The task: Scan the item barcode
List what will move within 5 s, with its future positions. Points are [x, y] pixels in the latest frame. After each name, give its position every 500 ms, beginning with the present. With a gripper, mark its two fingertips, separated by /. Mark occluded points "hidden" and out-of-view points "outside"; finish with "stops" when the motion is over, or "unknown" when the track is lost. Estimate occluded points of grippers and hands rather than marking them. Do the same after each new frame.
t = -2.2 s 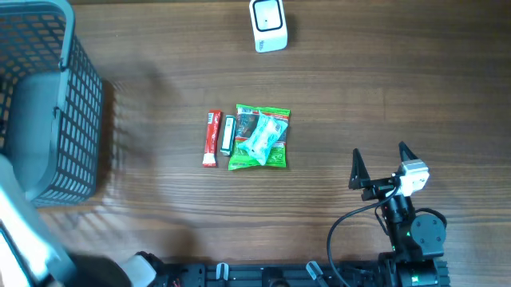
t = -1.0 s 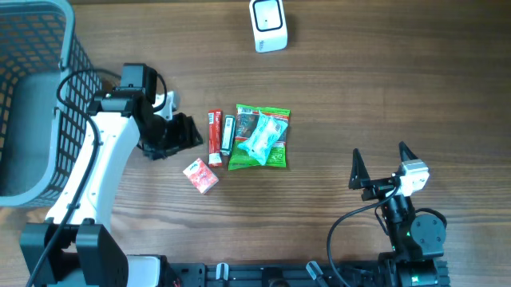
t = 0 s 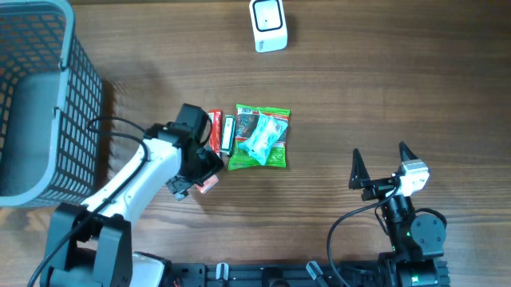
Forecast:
small pink box: [200, 176] [198, 175] [189, 158] [187, 154] [187, 154] [187, 154] [187, 154] [187, 154] [187, 154] stops
robot's left gripper: [188, 191]/[215, 171] [192, 186]/[208, 173] [172, 156]/[191, 142] [171, 156]/[193, 145] [172, 161]/[172, 161] [79, 152]/[79, 152] [65, 153]/[66, 152] [162, 165]/[176, 154] [178, 158]/[188, 149] [181, 162]/[190, 155] [184, 162]/[189, 158]

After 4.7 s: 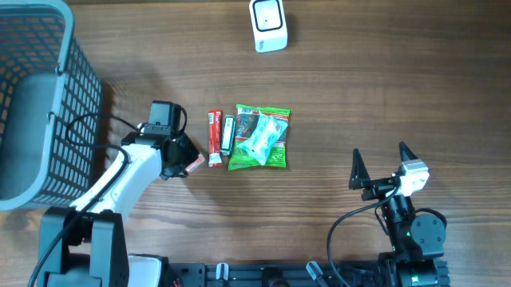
small pink box: [187, 156] [184, 159] hidden hidden [184, 128] [187, 133] hidden hidden hidden [189, 135] [189, 135]
robot's left gripper: [181, 163]/[190, 156] [185, 161]/[185, 161] [157, 130]/[157, 130] [176, 132]/[176, 132] [177, 129]/[177, 129] [184, 134]/[190, 137] [189, 134]/[200, 137] [180, 116]/[206, 118] [162, 127]/[197, 118] [177, 132]/[201, 128] [182, 137]/[198, 135]

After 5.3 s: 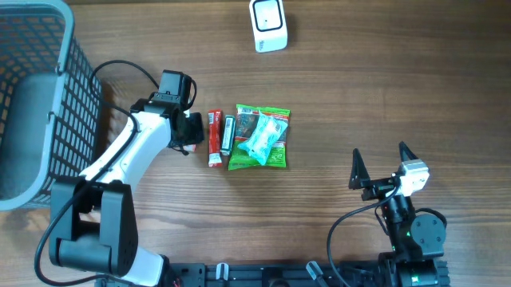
robot's left gripper: [184, 137]/[196, 135] [182, 131]/[197, 129] [183, 131]/[193, 129] [179, 131]/[196, 128] [192, 112]/[214, 109] [212, 119]/[238, 117] [176, 111]/[203, 103] [147, 120]/[182, 103] stops
robot's right gripper: [357, 150]/[399, 144] [357, 150]/[399, 144] [357, 150]/[399, 144] [357, 150]/[399, 144] [357, 150]/[399, 144] [358, 149]/[402, 143] [357, 149]/[389, 147] [347, 125]/[382, 126] [289, 127]/[304, 129] [249, 141]/[263, 142] [249, 134]/[261, 135]

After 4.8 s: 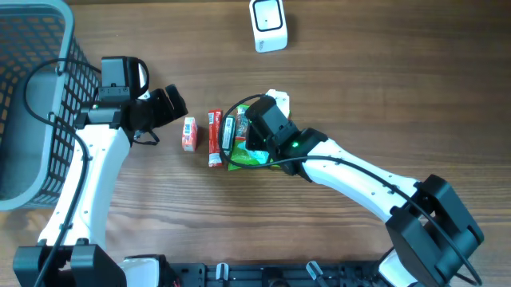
light blue packet: [263, 138] [257, 142] [256, 142] [255, 141] [255, 141] [260, 138] [272, 135] [308, 142] [321, 143] stops
robot's right gripper: [250, 128]/[263, 129] [238, 138]/[258, 139] [260, 114]/[273, 115] [259, 114]/[279, 116] [243, 145]/[267, 156] [249, 147]/[265, 157] [274, 147]/[277, 148] [319, 155]/[347, 141] [331, 137]/[332, 137] [323, 149]/[331, 150] [317, 128]/[336, 130]

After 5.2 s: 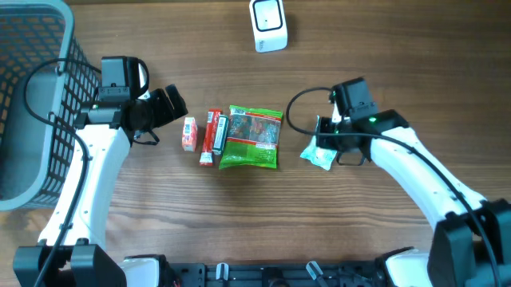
light blue packet: [322, 143] [321, 143] [315, 139] [314, 136] [315, 134] [318, 136] stops
robot's right gripper: [319, 138]/[326, 139] [308, 155]/[313, 155] [303, 149]/[322, 148] [306, 150]/[310, 150] [306, 130]/[310, 129] [303, 138]/[307, 137] [308, 138]/[321, 134] [312, 156]/[321, 155] [321, 139]/[346, 137] [330, 120]/[355, 126] [326, 116]/[351, 126]

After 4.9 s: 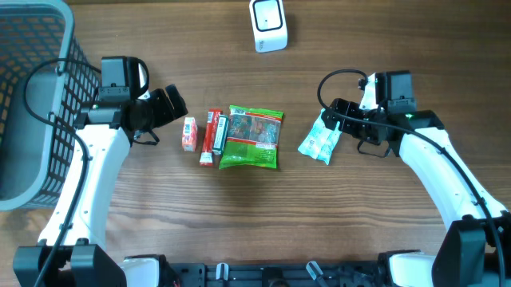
light blue packet: [321, 137] [321, 137] [321, 137] [321, 138] [322, 137] [327, 132] [337, 118] [345, 106] [348, 104] [346, 76] [343, 0]
robot's right gripper: [324, 115]/[353, 126] [323, 133]/[344, 143] [322, 135]/[339, 144] [322, 131]/[337, 140] [324, 128]/[339, 137] [330, 135]/[332, 137] [337, 114]/[338, 114] [355, 93]/[356, 93] [355, 94]/[356, 95] [359, 88]/[361, 89] outside

